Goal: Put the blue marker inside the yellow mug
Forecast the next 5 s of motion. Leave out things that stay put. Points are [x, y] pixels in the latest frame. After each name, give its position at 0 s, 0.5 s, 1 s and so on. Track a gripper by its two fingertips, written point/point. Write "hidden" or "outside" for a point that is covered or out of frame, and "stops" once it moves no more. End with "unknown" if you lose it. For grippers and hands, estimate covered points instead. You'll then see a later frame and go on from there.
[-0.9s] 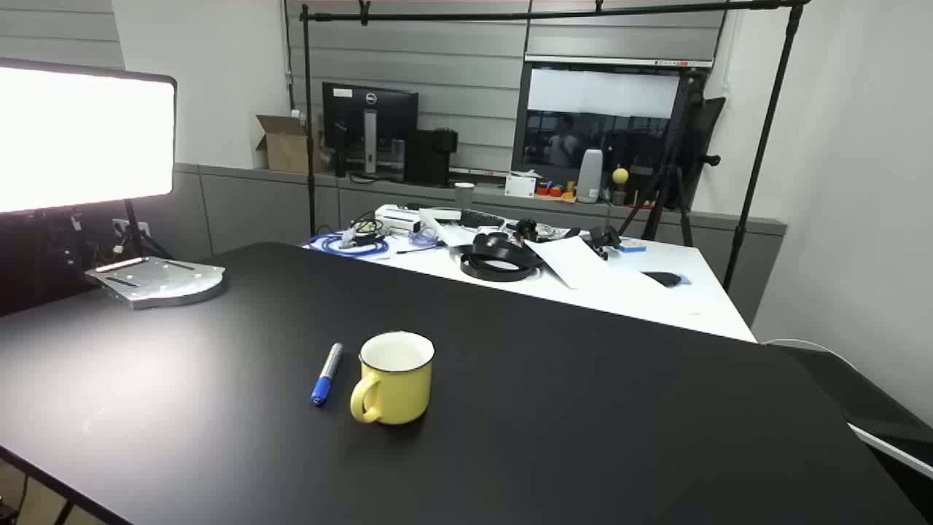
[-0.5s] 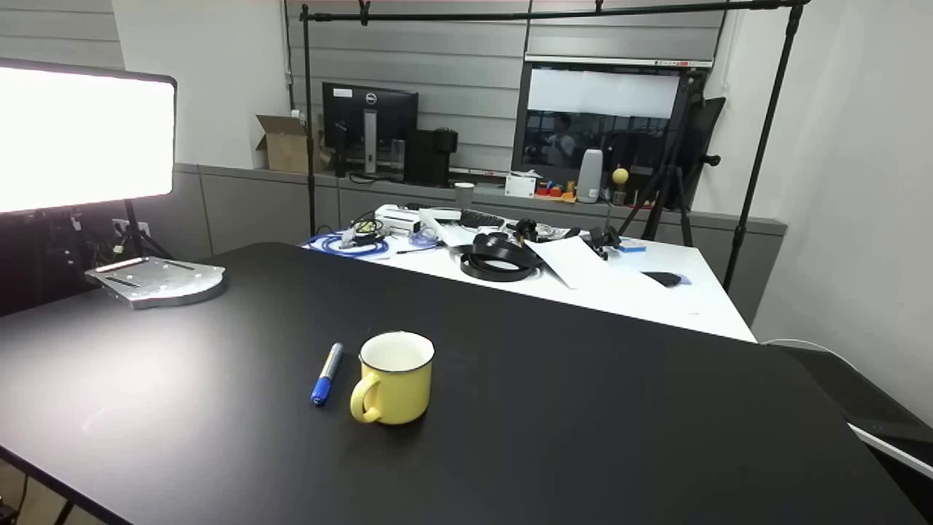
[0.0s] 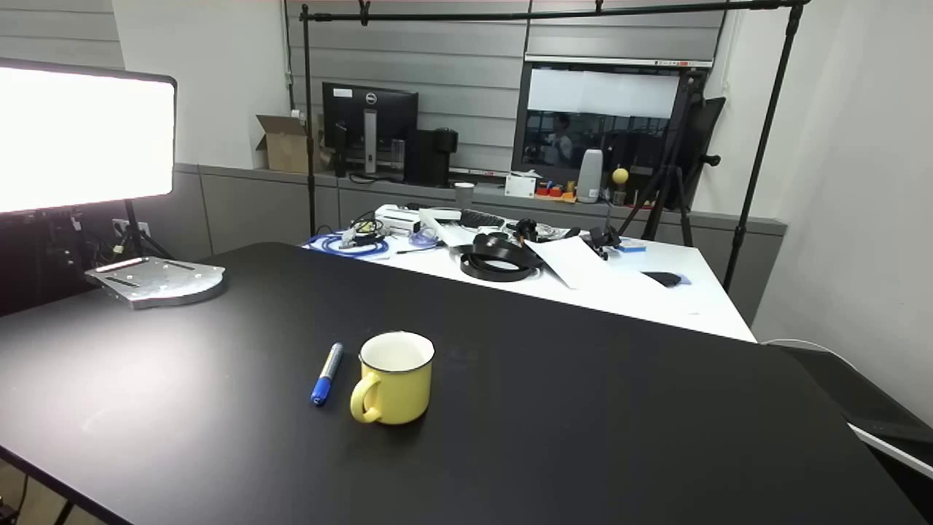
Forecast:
robot gripper: outside [262, 64]/[360, 47] [278, 135]/[363, 125] [290, 196]/[364, 191] [280, 243]/[350, 238] [279, 266]/[349, 263] [283, 289]/[349, 290] [274, 332]/[341, 334] [278, 359]/[346, 360] [293, 375]/[355, 376] [315, 378]/[352, 378]

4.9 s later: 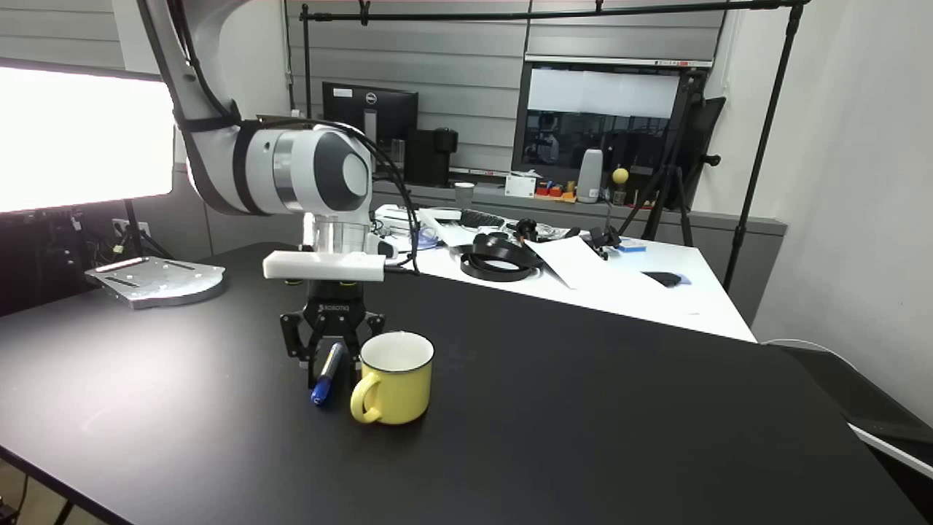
blue marker: [328, 373] [337, 344] [344, 310] [340, 265] [332, 279] [343, 312] [354, 346] [367, 328] [356, 324] [356, 333] [366, 343]
robot gripper: [312, 386]/[351, 386] [324, 356]/[352, 355] [333, 322]/[353, 320] [326, 275]/[348, 272] [313, 287]/[335, 288] [324, 319]/[345, 322] [335, 350]/[356, 357] [349, 331]/[367, 339] [337, 326]/[355, 334] [335, 333]/[351, 343] [345, 340]/[360, 353]

